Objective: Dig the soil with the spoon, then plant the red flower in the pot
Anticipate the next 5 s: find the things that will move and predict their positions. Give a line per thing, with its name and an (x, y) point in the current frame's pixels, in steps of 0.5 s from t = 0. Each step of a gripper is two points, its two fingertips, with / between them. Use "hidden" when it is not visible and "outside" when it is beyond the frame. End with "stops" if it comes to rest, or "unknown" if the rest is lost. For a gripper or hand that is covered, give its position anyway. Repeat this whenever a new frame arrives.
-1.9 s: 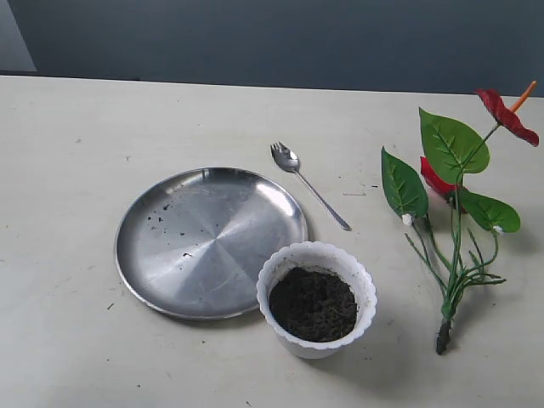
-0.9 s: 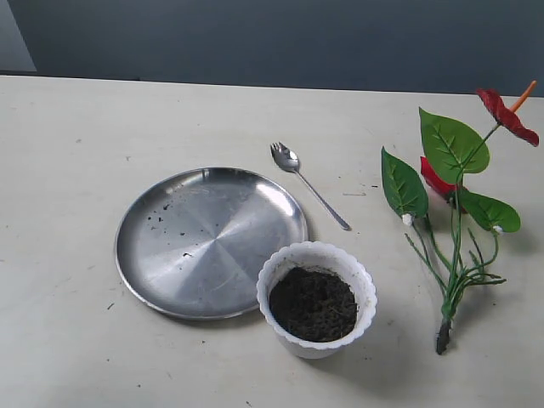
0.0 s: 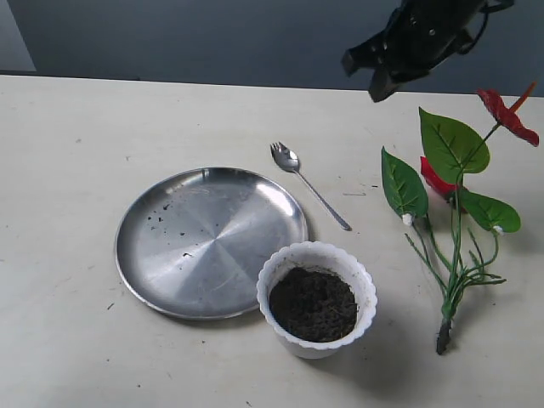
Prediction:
metal spoon: (308, 184) (308, 184) (308, 184) (305, 185) (314, 165) (329, 148) (354, 173) (405, 289) (388, 279) (377, 278) (374, 297)
robot's right gripper: (372, 96)/(372, 96) (302, 149)/(302, 149) (287, 175)/(309, 163) (287, 186)/(308, 173) (302, 178)/(304, 176) (336, 105)/(338, 103) (337, 178)/(337, 175) (381, 282)/(380, 278) (378, 289)/(377, 286) (360, 264)/(360, 261) (354, 297)/(354, 293)

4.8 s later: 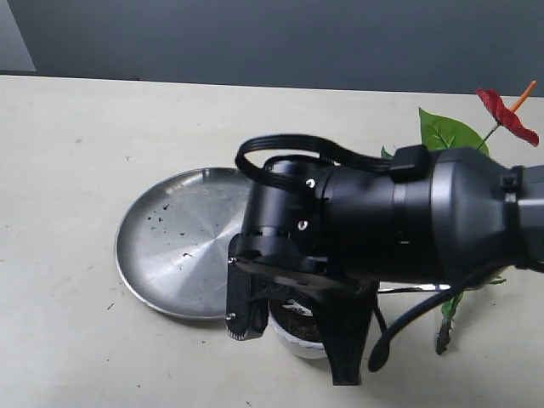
metal spoon: (374, 294) (374, 303) hidden (246, 169) (221, 218) (219, 230) stops
red flower with green leaves: (456, 206) (456, 206) (456, 206) (456, 206) (456, 206) (456, 206) (456, 206) (456, 206) (456, 206) (445, 207) (434, 109)
robot's right gripper: (355, 295)/(355, 291) (352, 303)/(352, 300) (362, 234)/(363, 230) (229, 159)/(230, 157) (208, 216)/(209, 214) (209, 233)/(226, 210) (321, 118)/(338, 110) (440, 208)/(477, 200) (426, 205)/(471, 195) (439, 205)/(442, 205) (430, 114)/(431, 114)

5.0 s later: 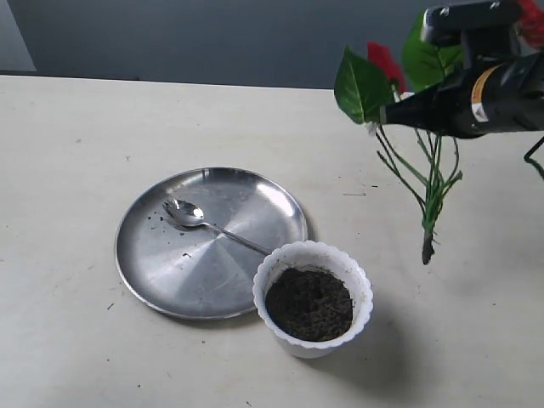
red flower with green leaves: (434, 109) (408, 108) (383, 106) (327, 130) (293, 151) (293, 174) (302, 187) (295, 197) (295, 198) (238, 184) (240, 184)
robot's right gripper: (430, 114)/(431, 114) (412, 40)/(413, 40) (375, 100)/(375, 100) (281, 108)/(282, 107) (263, 161)/(264, 160) (270, 169)/(271, 169) (280, 206)/(281, 205) (272, 232)/(273, 231) (275, 235)/(275, 234) (287, 252)/(299, 237) (340, 229)/(354, 215)

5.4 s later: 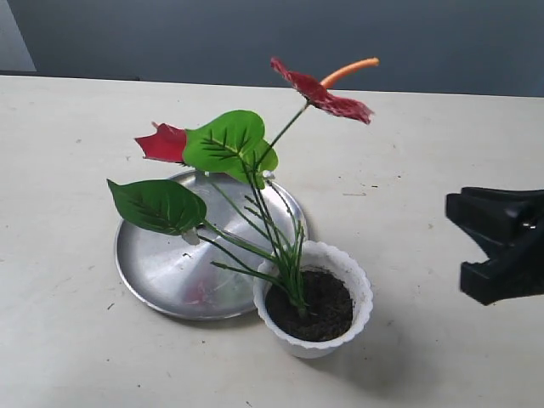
robot's right gripper: (447, 204)/(461, 198) outside outside outside outside outside stops

